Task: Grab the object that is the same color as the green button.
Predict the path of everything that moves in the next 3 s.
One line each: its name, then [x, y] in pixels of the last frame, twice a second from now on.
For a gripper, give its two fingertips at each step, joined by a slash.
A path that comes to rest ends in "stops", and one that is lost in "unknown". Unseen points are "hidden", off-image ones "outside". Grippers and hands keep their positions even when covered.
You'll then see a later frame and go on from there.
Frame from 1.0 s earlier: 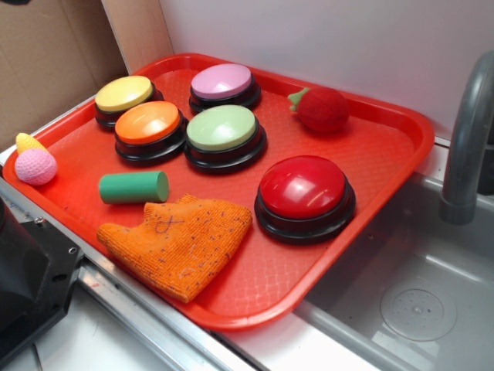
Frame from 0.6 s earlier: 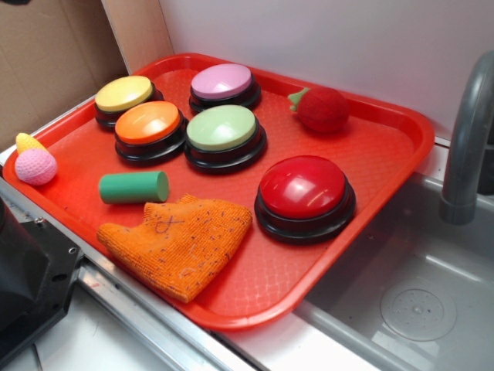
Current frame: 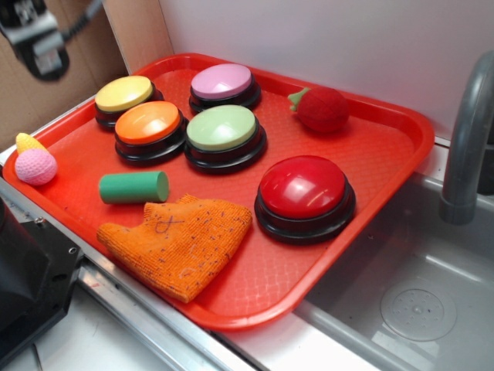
green cylinder block: [134, 188] [134, 188] [134, 188] [134, 188] [134, 188] [132, 195] [115, 171]
robot's right gripper: [31, 42]/[59, 70] [87, 101]/[96, 142] [119, 137]/[121, 179] [136, 152]/[140, 195] [146, 173]/[152, 215] [153, 188]/[161, 221] [134, 166]/[146, 195]

